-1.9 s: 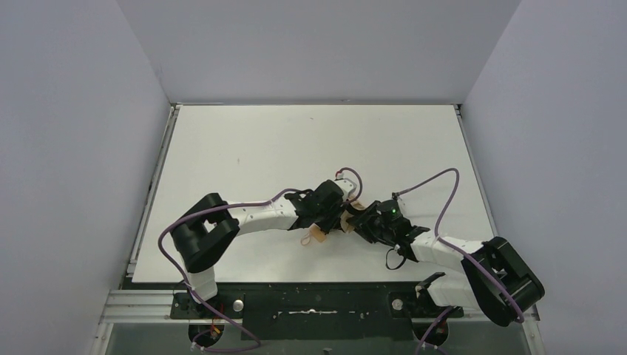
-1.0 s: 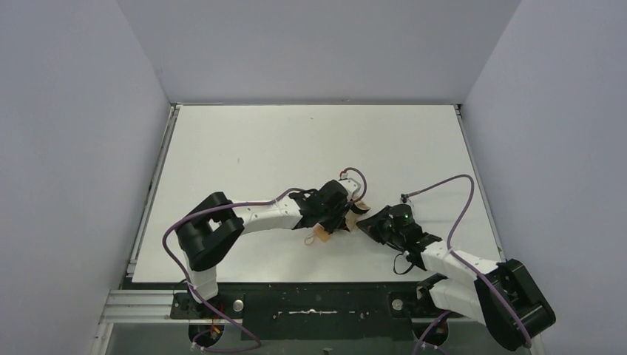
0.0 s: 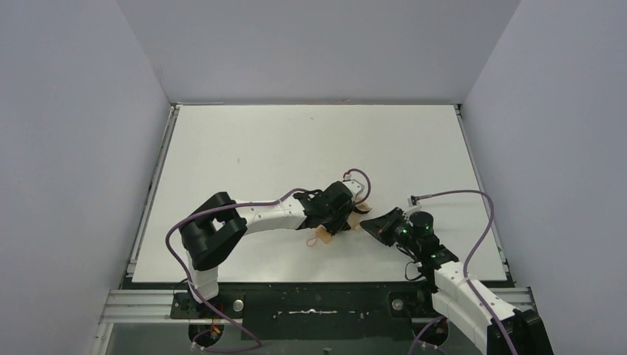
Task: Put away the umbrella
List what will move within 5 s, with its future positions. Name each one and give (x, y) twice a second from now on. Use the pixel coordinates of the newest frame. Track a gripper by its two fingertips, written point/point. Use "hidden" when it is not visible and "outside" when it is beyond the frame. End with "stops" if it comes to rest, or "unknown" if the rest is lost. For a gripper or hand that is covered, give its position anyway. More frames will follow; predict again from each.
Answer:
folded beige and black umbrella: (345, 219) (345, 217) (346, 216) (349, 219) (349, 220) (347, 224) (345, 229) (343, 232) (340, 230) (337, 228) (342, 225)
robot's left gripper: (333, 221)/(338, 225) (332, 220)/(338, 224) (334, 220)/(339, 225) (333, 221)/(338, 227) (333, 221)/(338, 227) (334, 224)/(339, 230) (337, 230)/(342, 236) (324, 227)/(333, 241) (304, 219)/(315, 229) (296, 247)/(296, 247) (310, 240)/(310, 240)
robot's right gripper: (361, 224)/(361, 224) (355, 208)/(355, 208) (353, 203)/(353, 203) (345, 203)/(345, 203) (342, 203)/(342, 203) (348, 203)/(351, 206) (380, 213)/(387, 219) (382, 202)/(393, 207) (375, 199)/(388, 200) (379, 204)/(384, 204) (369, 215)/(369, 215)

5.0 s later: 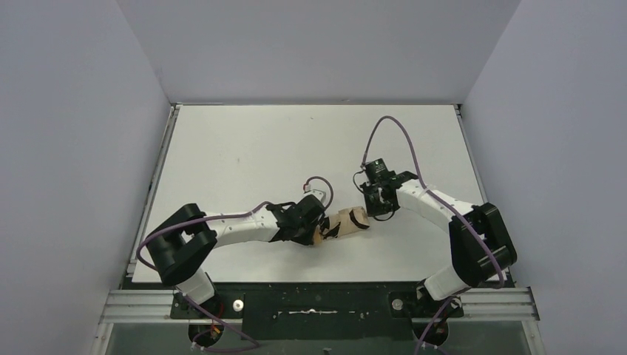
folded beige and black umbrella: (342, 225) (333, 233) (328, 236) (328, 236) (328, 236) (330, 234) (332, 227) (331, 234) (331, 237) (335, 231) (340, 225)
robot's left gripper: (310, 240)/(310, 240) (309, 227)/(309, 227) (301, 206)/(302, 206) (297, 249)/(298, 249) (307, 277)/(307, 277) (313, 270)/(313, 270) (304, 248)/(304, 248) (303, 234)/(306, 234) (294, 254)/(316, 258) (312, 259)/(325, 260) (311, 236)/(318, 236)
robot's right gripper: (369, 215)/(369, 215) (356, 210)/(356, 210) (359, 208)/(362, 208) (365, 205)/(369, 204) (355, 201)/(359, 201) (345, 205)/(350, 204) (346, 206)/(351, 205) (359, 214)/(366, 213) (361, 209)/(374, 209) (351, 209)/(364, 208) (350, 213)/(361, 212)

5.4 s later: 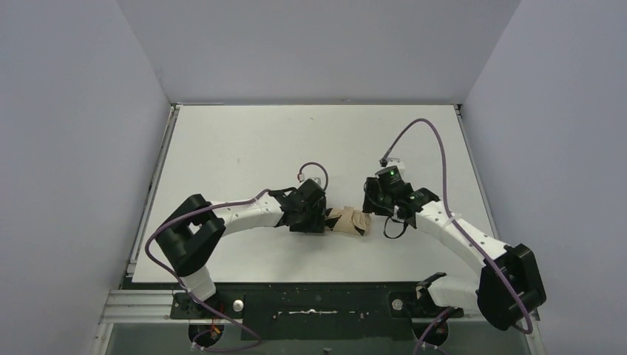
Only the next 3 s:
folded beige and black umbrella: (344, 221) (344, 221) (344, 218) (328, 191) stops
robot's left gripper: (308, 231)/(322, 232) (308, 219)/(324, 222) (317, 217)/(325, 219) (301, 195)/(311, 195) (261, 170)/(282, 169) (229, 186)/(254, 185) (224, 191)/(250, 190)
robot's right gripper: (365, 206)/(379, 208) (378, 220)/(390, 222) (371, 224)/(382, 226) (354, 190)/(364, 193) (385, 168)/(405, 173) (393, 181)/(423, 187) (396, 192)/(426, 195)

